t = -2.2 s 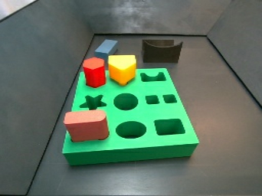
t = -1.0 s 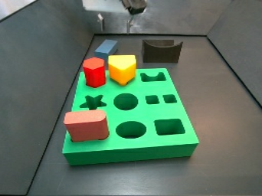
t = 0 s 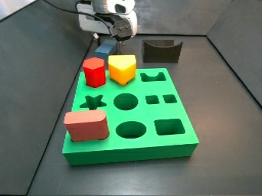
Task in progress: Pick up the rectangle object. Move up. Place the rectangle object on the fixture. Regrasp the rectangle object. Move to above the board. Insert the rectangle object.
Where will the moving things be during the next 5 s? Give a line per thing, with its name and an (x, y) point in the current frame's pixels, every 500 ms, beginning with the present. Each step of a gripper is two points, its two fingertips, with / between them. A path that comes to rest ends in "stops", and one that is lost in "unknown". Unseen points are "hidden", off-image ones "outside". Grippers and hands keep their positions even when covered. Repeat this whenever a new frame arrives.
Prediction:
blue rectangular block: (106, 50) (105, 49) (105, 48) (104, 42) (103, 32) (103, 21) (101, 5) (108, 0) (120, 0) (130, 0) (140, 0)
gripper: (121, 51)/(101, 48) (116, 49)/(107, 48) (115, 48)/(106, 47) (116, 43)/(107, 42) (115, 34)/(106, 33) (115, 22)/(105, 21) (114, 6)/(103, 6) outside/(107, 0) (130, 0)/(118, 1) (140, 1)/(128, 1) (148, 1)/(136, 2)

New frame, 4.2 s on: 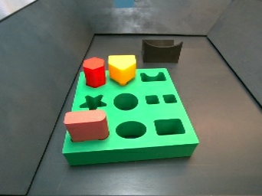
blue rectangular block: (124, 0) (134, 0) (144, 0) (153, 0) (157, 9) (160, 18) (163, 28) (163, 41) (162, 44) stops
gripper: (134, 1)/(122, 1) (144, 1)/(131, 1) (152, 2)/(140, 2) (159, 2)/(147, 2) (168, 3)/(156, 2) (167, 21)/(156, 21) (166, 40)/(155, 39) (166, 51)/(156, 51) (174, 47)/(151, 46) (177, 30)/(153, 29) (182, 15)/(155, 13)

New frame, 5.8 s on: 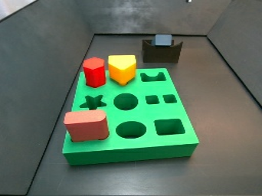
blue rectangular block: (162, 44) (162, 44) (162, 44) (162, 44) (162, 44) (162, 44) (162, 44) (162, 44) (161, 44) (161, 36) (161, 15)
gripper: (187, 2)/outside (186, 2)/outside outside outside outside (178, 11)/(151, 10) (174, 30)/(149, 31) (173, 43)/(149, 44) (173, 43)/(150, 44) (167, 35)/(156, 35) (168, 17)/(156, 16)

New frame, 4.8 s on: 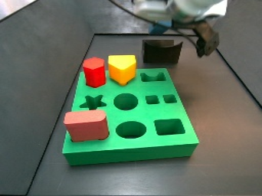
blue rectangular block: (160, 23) (163, 3) hidden hidden hidden hidden hidden hidden (136, 0) (148, 7) (160, 35)
gripper: (168, 24)/(156, 24) (170, 3)/(157, 2) outside outside outside outside outside outside outside outside (173, 15)/(144, 17)

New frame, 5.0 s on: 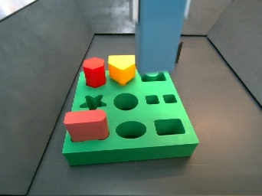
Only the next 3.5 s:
blue rectangular block: (160, 35) (171, 65) (178, 89) (175, 97) (173, 106) (175, 105) (177, 104) (169, 114)
gripper: (173, 15)/(144, 17) (183, 56)/(157, 59) (188, 82)/(164, 85) (182, 98)/(160, 101) (183, 98)/(161, 101) (190, 95)/(168, 98) (187, 97)/(166, 100) (177, 111)/(156, 112)

